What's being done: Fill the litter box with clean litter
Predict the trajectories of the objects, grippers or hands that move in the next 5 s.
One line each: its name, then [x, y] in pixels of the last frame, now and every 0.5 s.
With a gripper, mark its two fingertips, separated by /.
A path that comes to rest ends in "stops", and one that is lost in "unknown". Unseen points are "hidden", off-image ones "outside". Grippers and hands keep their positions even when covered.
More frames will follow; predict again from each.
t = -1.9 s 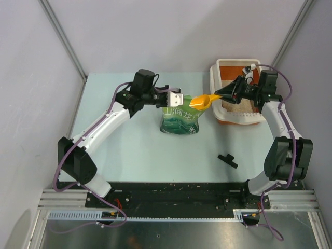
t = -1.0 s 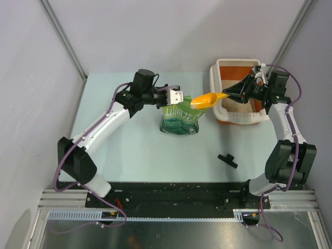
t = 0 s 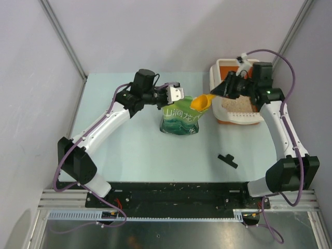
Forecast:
yellow plastic scoop: [203, 102] [199, 105] [193, 110] [193, 112] [199, 109] [206, 107] [206, 106] [209, 106] [212, 106] [214, 106] [215, 107]
robot's left gripper: [178, 100]/[178, 100] [181, 103]/[181, 103] [182, 104]/[182, 104] [184, 105]/[184, 105] [183, 102]/[183, 102] [182, 100]/[182, 100] [181, 100]/[181, 100] [182, 105]/[182, 105] stops
robot's right gripper: [212, 92]/[215, 93] [200, 98]/[204, 97] [195, 106]/[199, 105] [195, 110]/[198, 110] [207, 102]/[208, 104] [213, 102]/[214, 103] [217, 99]/[218, 102] [218, 99]/[219, 102] [224, 98]/[224, 101] [227, 101]/[227, 103] [229, 100]/[229, 103]

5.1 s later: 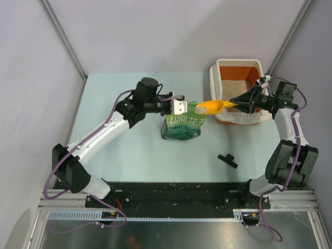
yellow plastic scoop: [215, 107] [223, 105] [238, 98] [254, 91] [254, 93] [243, 84] [231, 75] [215, 95] [209, 108] [208, 110] [209, 105]
robot's left gripper: [183, 104]/[183, 104] [182, 104]/[182, 104] [182, 104]/[182, 104] [182, 104]/[182, 104] [183, 105]/[183, 105] [181, 111]/[181, 111] stops
robot's right gripper: [230, 101]/[230, 104] [235, 103]/[234, 106] [251, 94]/[250, 97] [270, 88]/[269, 91] [265, 92]/[267, 95] [254, 84]/[258, 85] [238, 75]/[242, 73] [215, 103]/[217, 100] [218, 107]/[221, 103] [212, 107]/[215, 103] [216, 102]/[218, 98]

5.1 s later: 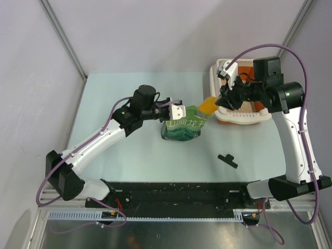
yellow plastic scoop: [210, 105] [207, 108] [204, 111] [198, 115] [196, 115] [197, 114] [204, 107] [210, 106] [214, 106] [216, 106] [224, 103]
robot's left gripper: [182, 110]/[182, 110] [182, 111]/[182, 111] [182, 111]/[182, 111] [183, 112]/[183, 112] [185, 111]/[185, 111] [186, 110]/[186, 110] [184, 106]/[184, 106] [184, 106]/[184, 106] [185, 105]/[185, 105] stops
robot's right gripper: [216, 102]/[219, 98] [207, 108]/[210, 105] [204, 105]/[209, 104] [199, 113]/[203, 112] [195, 116]/[199, 116] [199, 109]/[201, 111] [209, 101]/[210, 103] [221, 101]/[222, 103] [228, 100]/[228, 103] [232, 100]/[232, 103] [238, 99]/[238, 102]

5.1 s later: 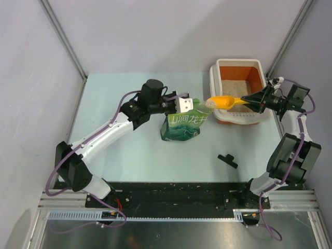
yellow plastic scoop: [226, 102] [252, 94] [257, 91] [249, 76] [247, 77] [230, 88] [209, 103] [204, 108] [202, 111] [198, 114] [195, 116]
robot's left gripper: [184, 103]/[184, 103] [185, 102]/[185, 102] [185, 102]/[185, 102] [184, 103]/[184, 103] [184, 105]/[184, 105] [184, 105]/[184, 105] [184, 106]/[184, 106] [182, 108]/[182, 108] [182, 109]/[182, 109] [183, 111]/[183, 111] [184, 113]/[184, 113]
robot's right gripper: [242, 98]/[241, 101] [268, 94]/[267, 96] [269, 91]/[270, 94] [257, 73]/[259, 76] [258, 78]/[262, 78] [234, 79]/[238, 77] [217, 101]/[219, 98] [204, 108]/[206, 105] [201, 106]/[204, 104] [197, 113]/[201, 112] [193, 116]/[196, 115]

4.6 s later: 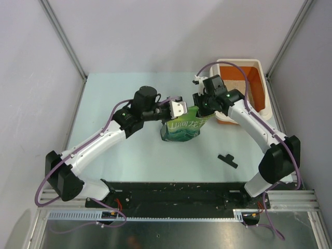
yellow plastic scoop: [196, 116] [195, 116] [190, 119] [193, 116] [203, 113] [208, 113] [210, 113] [211, 113] [212, 113] [213, 110] [215, 107]
robot's right gripper: [196, 115]/[200, 114] [192, 117]/[196, 116] [187, 119]/[189, 119] [197, 110]/[198, 112] [214, 106]/[214, 108] [220, 108]/[220, 110] [225, 108]/[225, 110] [225, 109]/[225, 111] [229, 108]/[229, 110] [229, 105]/[228, 107] [232, 104]/[231, 106]

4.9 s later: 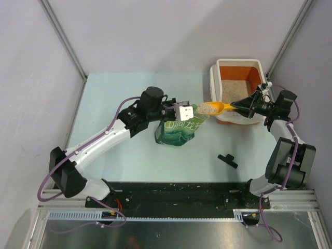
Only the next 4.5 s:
yellow plastic scoop: [214, 108] [222, 104] [244, 97] [255, 93] [257, 89] [255, 86] [244, 94] [210, 105] [209, 108] [201, 116]
robot's right gripper: [231, 104]/[231, 106] [239, 102]/[238, 104] [261, 97]/[260, 99] [269, 96]/[269, 99] [271, 82]/[273, 85] [262, 86]/[265, 89] [249, 84]/[253, 84] [217, 101]/[220, 99] [218, 105]/[220, 102] [210, 113]/[212, 109]

